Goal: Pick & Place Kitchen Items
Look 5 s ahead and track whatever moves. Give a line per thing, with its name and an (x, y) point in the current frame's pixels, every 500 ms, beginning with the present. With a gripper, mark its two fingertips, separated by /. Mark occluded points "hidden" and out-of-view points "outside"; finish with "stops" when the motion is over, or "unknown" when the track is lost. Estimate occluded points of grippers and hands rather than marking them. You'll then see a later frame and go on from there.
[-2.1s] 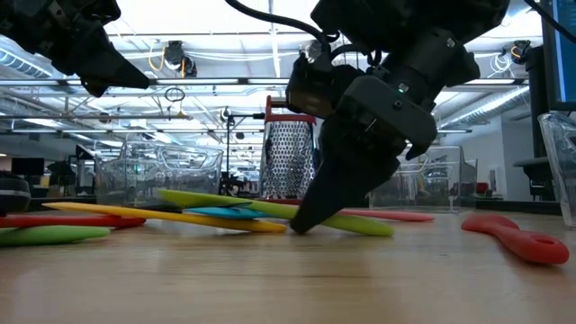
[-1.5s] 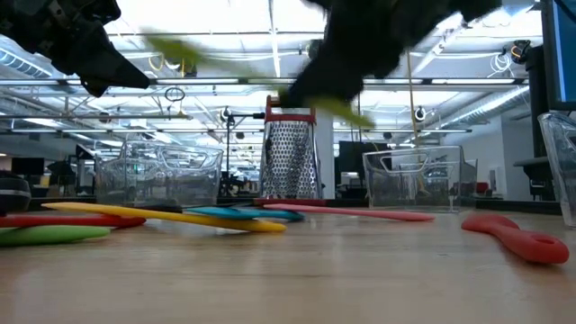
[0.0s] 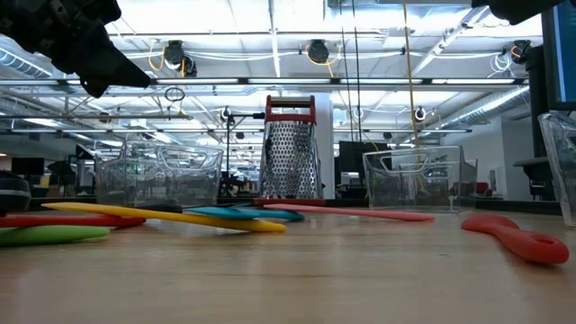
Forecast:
lime green spoon: hidden hidden hidden (369, 27) (356, 33) (346, 31) (377, 45) (390, 88) (393, 105) (408, 121) (424, 136)
robot's left gripper: (151, 82)/(151, 80) (151, 82)/(151, 81) (151, 82)/(151, 81) (151, 82)/(151, 81) (151, 83)/(150, 81) (151, 83)/(150, 81) (153, 79)/(152, 77) (157, 70)/(156, 68) stops
robot's right gripper: outside outside (350, 3)/(354, 3) (376, 43)/(381, 42) (359, 47)/(362, 44) (361, 46)/(363, 42) (396, 50)/(398, 45) (409, 91)/(408, 86) (412, 107)/(411, 102) (421, 114)/(422, 111) (431, 141)/(434, 141)

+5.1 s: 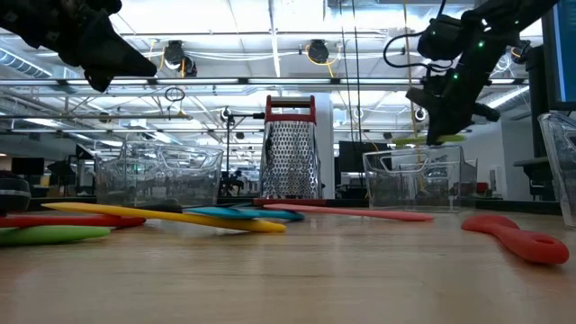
lime green spoon: (428, 140) (431, 147) (434, 154) (434, 167) (432, 183) (430, 199) (429, 205) stops
robot's left gripper: (158, 71)/(157, 69) (158, 71)/(157, 69) (158, 71)/(157, 69) (156, 71)/(155, 69) (156, 71)/(155, 69) (156, 71)/(155, 69) (154, 70)/(153, 68) (153, 70)/(152, 67) (153, 70)/(153, 67) (154, 69)/(153, 66) (158, 88)/(158, 85)
robot's right gripper: (430, 143)/(434, 144) (431, 148)/(436, 150) (434, 152)/(439, 154) (428, 167)/(433, 168) (423, 178)/(431, 180) (422, 180)/(432, 182) (416, 150)/(420, 152) (414, 117)/(414, 117) (407, 71)/(407, 71) (436, 94)/(436, 94) (444, 81)/(444, 81)

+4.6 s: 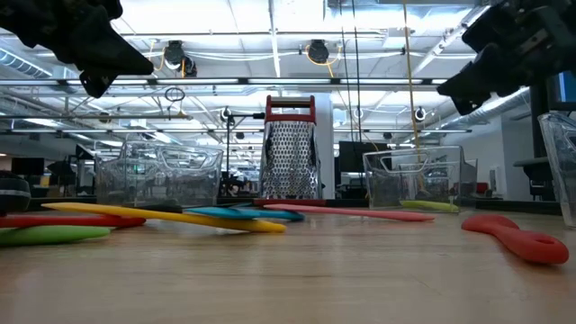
robot's left gripper: (155, 69)/(154, 67) (158, 95)/(158, 93) (103, 129)/(103, 129) outside outside outside outside outside outside outside outside

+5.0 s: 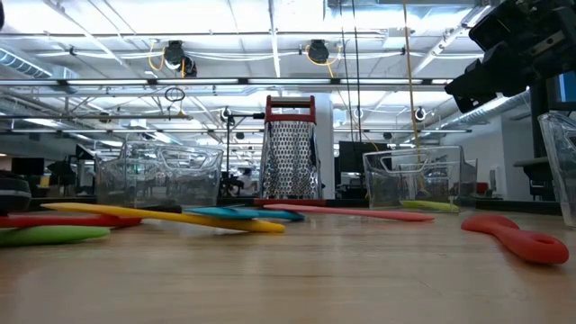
robot's right gripper: (448, 88)/(448, 88) (448, 88)/(448, 88) (454, 58)/(454, 58) outside outside outside outside outside outside outside outside

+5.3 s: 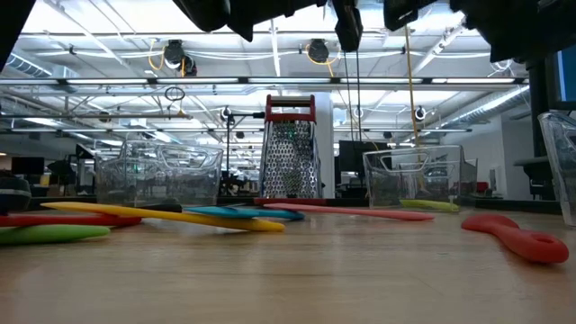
brown wooden spoon: hidden (401, 3) (397, 29) (396, 59) (408, 93) (419, 125) (419, 148) (417, 157) (416, 164) (419, 167) (429, 171)
robot's left gripper: outside outside (397, 24)/(397, 14) (394, 53)/(396, 45) (389, 67)/(392, 61) (386, 73)/(391, 69) (382, 81)/(387, 78) stops
robot's right gripper: outside outside (382, 18)/(381, 20) (381, 75)/(382, 77) (395, 105)/(396, 107) (407, 147)/(409, 148) (414, 170)/(415, 171) (415, 171)/(418, 174) (414, 171)/(418, 174) (417, 170)/(418, 171) (429, 175)/(431, 176)

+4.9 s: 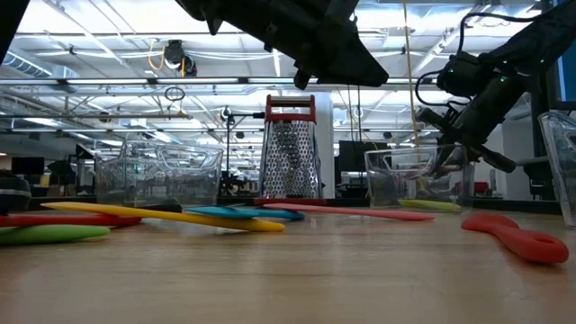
brown wooden spoon: (428, 170) (430, 176) (429, 183) (428, 190) (428, 197) stops
robot's left gripper: (383, 81)/(387, 77) (383, 81)/(388, 77) (382, 83)/(386, 79) (376, 93)/(380, 90) (304, 131)/(309, 128) (295, 123)/(300, 118) (222, 167)/(226, 167) (66, 143)/(66, 142) outside outside outside
robot's right gripper: (429, 175)/(431, 176) (427, 174)/(432, 177) (424, 171)/(431, 177) (417, 163)/(425, 170) (417, 130)/(417, 131) (421, 92)/(421, 92) (434, 55)/(434, 55) (442, 45)/(442, 45) (436, 63)/(436, 63) stops

